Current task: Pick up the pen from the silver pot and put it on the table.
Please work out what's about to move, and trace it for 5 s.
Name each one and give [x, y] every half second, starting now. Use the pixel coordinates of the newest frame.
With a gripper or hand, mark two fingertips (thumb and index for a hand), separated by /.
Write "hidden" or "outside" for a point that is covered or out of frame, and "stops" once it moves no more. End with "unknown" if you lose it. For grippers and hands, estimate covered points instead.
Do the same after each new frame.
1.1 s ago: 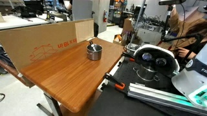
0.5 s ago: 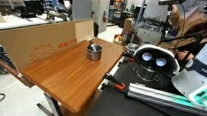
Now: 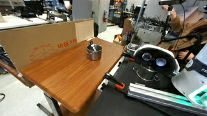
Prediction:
black and white marker pen: [94, 49] [94, 49] [94, 49] [94, 49] [94, 49] [94, 49] [94, 49] [94, 49] [94, 48] [94, 47] [93, 41]
human hand on the left: [167, 7]/[163, 8] [168, 14]/[163, 15] [166, 20]/[161, 21] [164, 27]/[160, 28] [162, 32]/[157, 34] [160, 37]/[155, 38] [160, 38]/[155, 39] [159, 40]/[155, 41] [159, 38]/[155, 40] [159, 33]/[154, 34] [157, 28]/[152, 29]
gripper: outside [129, 3]/[126, 1] [121, 15]/[116, 15] [112, 24]/[105, 25] [105, 30]/[98, 32] [98, 35]/[91, 37] [95, 39]/[86, 41] [92, 42]/[86, 44] [90, 43]/[88, 44] [90, 43]/[88, 43] [90, 34]/[88, 34]

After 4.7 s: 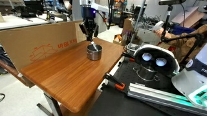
black and white marker pen: [95, 46] [92, 37] [88, 34] [82, 37] [80, 44] [79, 51] [79, 55] [80, 58] [82, 59] [81, 60] [80, 60]
human hand on the left: [158, 29]/[153, 31] [156, 27]/[151, 28] [153, 27]/[147, 29] [149, 32]/[145, 34] [148, 37]/[143, 39] [147, 42]/[143, 44] [148, 45]/[144, 47] [148, 45]/[144, 47] [148, 43]/[144, 46] [148, 36]/[143, 39] [148, 27]/[143, 29]
gripper: [90, 40]/[89, 41] [88, 28]/[86, 28] [83, 26]/[81, 26] [77, 29]/[74, 29] [72, 37]/[70, 37] [73, 44]/[70, 45] [74, 50]/[71, 51] [75, 51]/[71, 53] [76, 46]/[66, 51] [73, 42]/[62, 47] [68, 26]/[55, 29]

